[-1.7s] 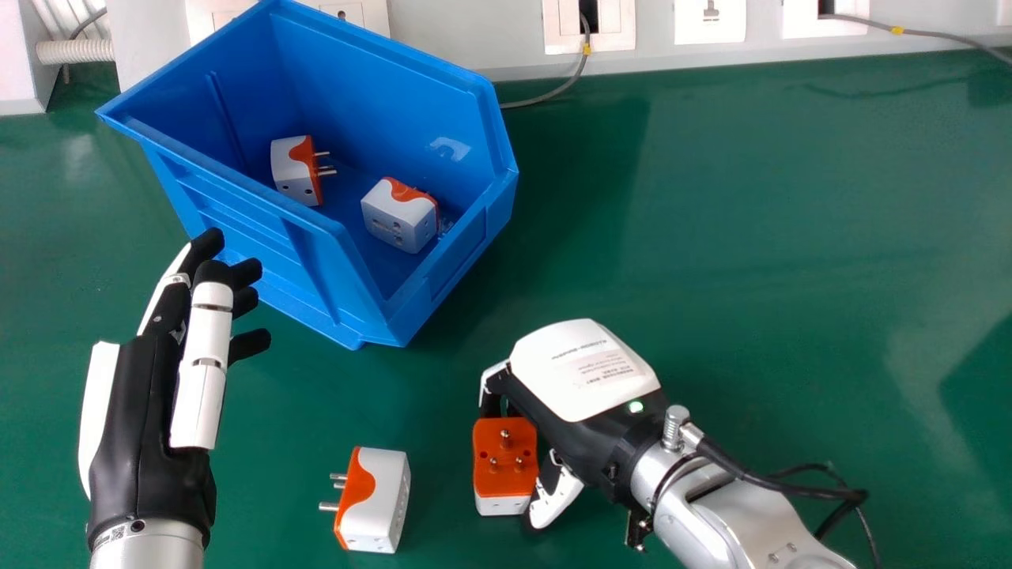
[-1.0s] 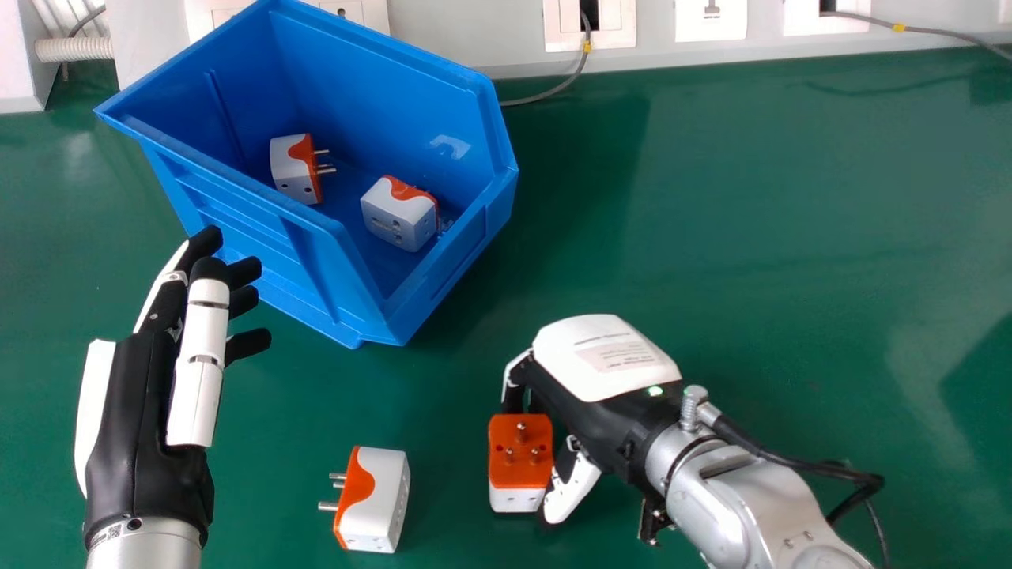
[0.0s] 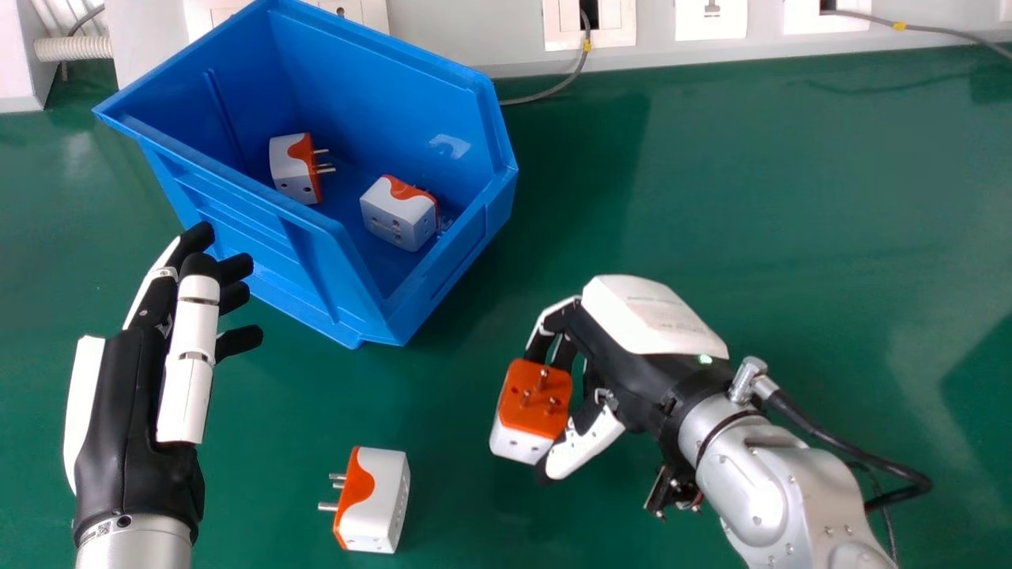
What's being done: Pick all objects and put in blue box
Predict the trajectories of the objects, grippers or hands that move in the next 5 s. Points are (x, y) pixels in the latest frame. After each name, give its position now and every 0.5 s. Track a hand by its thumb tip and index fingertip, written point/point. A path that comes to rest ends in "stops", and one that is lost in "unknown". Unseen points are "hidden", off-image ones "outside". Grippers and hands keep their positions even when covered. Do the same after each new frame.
white and orange plug adapter: (531, 411) (533, 338) (531, 263) (498, 198) (430, 150) (364, 119) (343, 96) (342, 94) (350, 99) (364, 109) (364, 114)
left robot hand: (199, 259)/(206, 229) (201, 262)/(208, 232) (204, 266)/(210, 235) (206, 271)/(209, 239) (202, 277)/(202, 245) (207, 286)/(207, 248) (213, 297)/(209, 258) stops
right robot hand: (544, 476)/(533, 359) (542, 406)/(539, 283) (538, 333)/(537, 205) (508, 268)/(501, 139) (446, 218)/(428, 96) (387, 182)/(361, 63) (376, 160)/(338, 39) (382, 157)/(336, 36) (387, 163)/(346, 42) (392, 174)/(365, 54) (396, 171)/(364, 47)

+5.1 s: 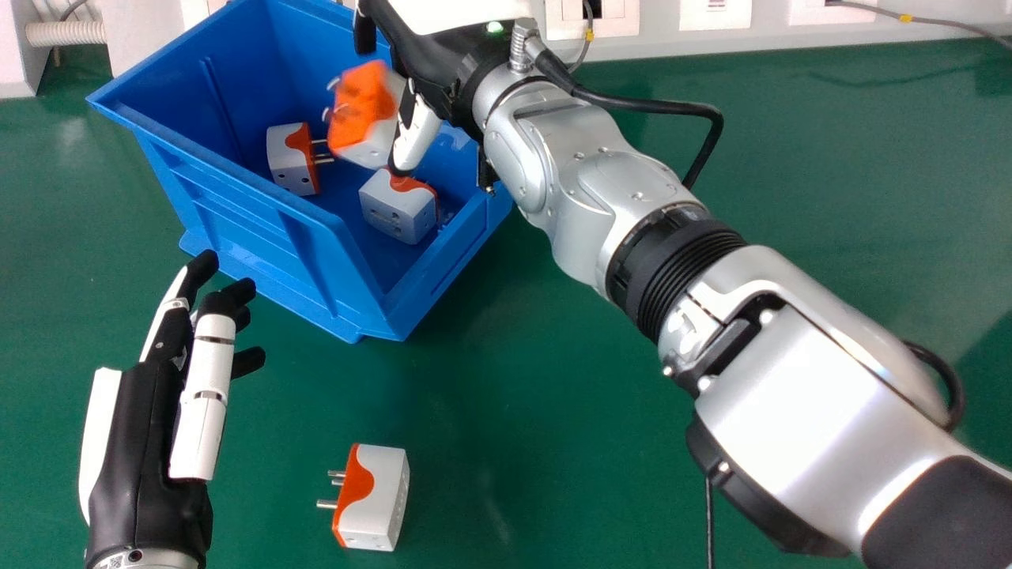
white and orange plug adapter: (364, 115) (332, 228) (323, 226) (321, 226) (323, 226) (320, 233) stops
left robot hand: (218, 299)/(210, 258) (218, 296)/(210, 254) (226, 292)/(215, 253) (223, 284)/(213, 245) (206, 283)/(199, 245) (186, 285)/(181, 250) (182, 295)/(177, 258) (179, 303)/(175, 264) (175, 303)/(173, 266) (175, 296)/(176, 258) (177, 290)/(180, 254)
right robot hand: (397, 171)/(364, 46) (402, 183)/(361, 16) (372, 185)/(351, 5) (367, 171)/(356, 0) (375, 169)/(395, 0) (450, 285)/(504, 45) (485, 435)/(539, 195) (472, 552)/(469, 368) (429, 567)/(405, 417) (398, 567)/(363, 411) (369, 567)/(341, 409)

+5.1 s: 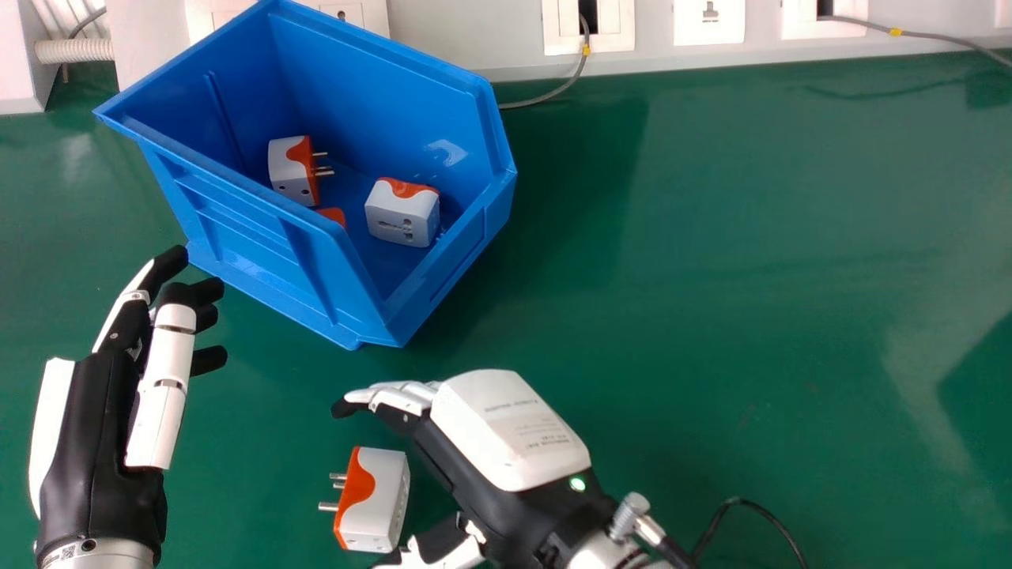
white and orange plug adapter: (370, 499) (370, 499) (370, 499) (371, 509) (373, 518) (373, 520) (373, 520) (373, 520) (372, 519) (370, 520) (365, 524)
left robot hand: (177, 289)/(180, 253) (180, 280)/(185, 245) (185, 270)/(188, 240) (188, 268)/(193, 238) (191, 266)/(198, 236) (195, 262)/(204, 233) (201, 256)/(210, 229) (208, 251)/(217, 224) (215, 246)/(222, 219) (219, 241)/(225, 214) (215, 237)/(221, 211)
right robot hand: (364, 567)/(337, 409) (340, 563)/(337, 398) (376, 567)/(354, 428) (379, 567)/(361, 439) (382, 567)/(369, 450) (383, 567)/(369, 454) (381, 567)/(366, 457) (382, 567)/(364, 459) (386, 567)/(364, 459) (390, 567)/(362, 461) (397, 567)/(353, 467)

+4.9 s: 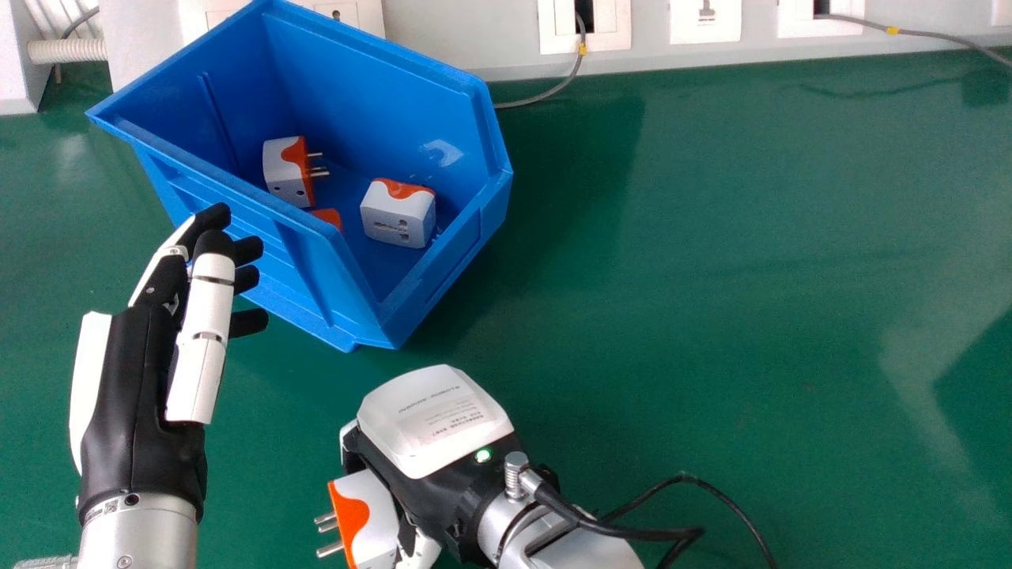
white and orange plug adapter: (365, 525) (367, 522) (368, 522) (382, 514) (382, 472) (395, 412) (461, 406) (516, 316) (500, 184) (419, 141) (358, 141)
left robot hand: (215, 237)/(221, 210) (214, 238)/(221, 213) (215, 239)/(223, 213) (211, 239)/(220, 213) (205, 237)/(216, 213) (195, 234)/(207, 209) (194, 235)/(207, 210) (195, 238)/(207, 214) (199, 247)/(210, 223) (206, 259)/(214, 234) (207, 266)/(213, 239)
right robot hand: (397, 567)/(353, 468) (398, 567)/(355, 465) (400, 567)/(357, 465) (415, 567)/(375, 456) (405, 540)/(380, 413) (407, 485)/(398, 352) (472, 477)/(467, 345) (523, 387)/(528, 257) (507, 255)/(513, 122) (433, 207)/(420, 84) (384, 202)/(357, 83)

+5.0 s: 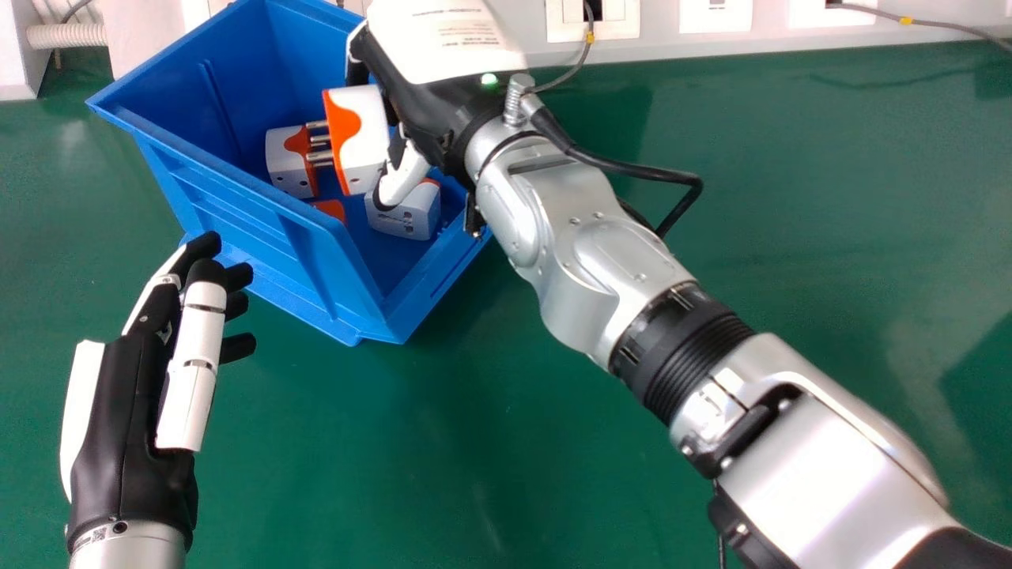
white and orange plug adapter: (321, 228) (321, 228) (321, 228) (321, 228) (321, 228) (321, 228) (314, 223) (296, 210) stops
white and orange plug adapter: (357, 139) (375, 172) (368, 164) (390, 161) (411, 158) (411, 152) (400, 174) (378, 233) (370, 256) stops
left robot hand: (207, 266)/(213, 239) (199, 275)/(206, 248) (212, 289)/(218, 256) (215, 290)/(221, 256) (218, 291)/(223, 256) (221, 290)/(224, 255) (222, 288)/(225, 253) (223, 286)/(226, 250) (224, 281)/(227, 246) stops
right robot hand: (383, 201)/(356, 81) (402, 226)/(378, 115) (398, 221)/(367, 106) (418, 217)/(391, 104) (438, 213)/(414, 101) (438, 209)/(414, 97) (409, 202)/(396, 77) (343, 189)/(358, 31) (324, 170)/(354, 9) (338, 149)/(372, 3) (392, 143)/(442, 9)

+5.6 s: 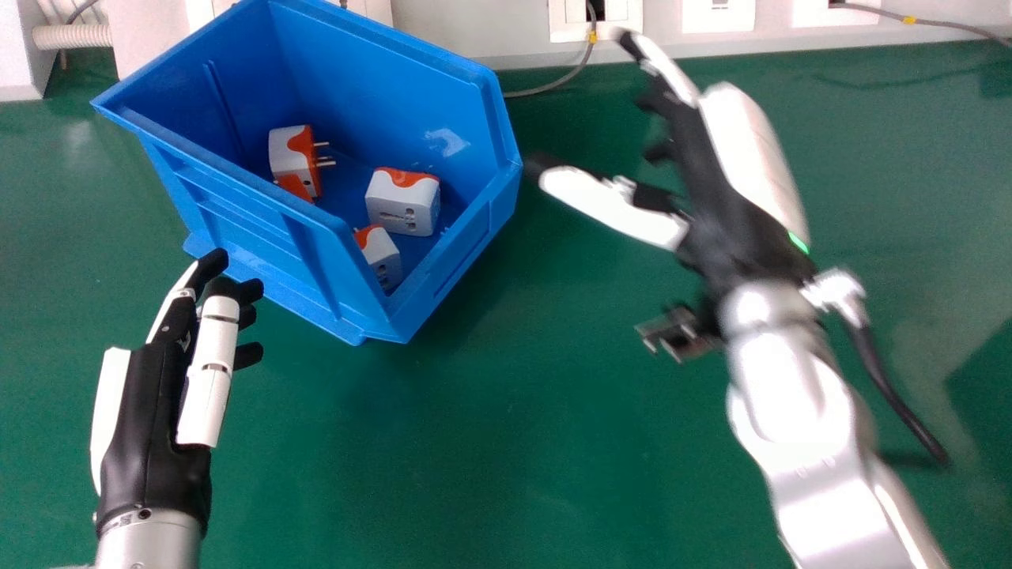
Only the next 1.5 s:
left robot hand: (223, 281)/(220, 256) (201, 280)/(201, 250) (180, 280)/(184, 246) (161, 288)/(171, 253)
right robot hand: (528, 164)/(620, 36) (697, 224)/(745, 136) (831, 276)/(844, 220) (825, 296)/(833, 243)

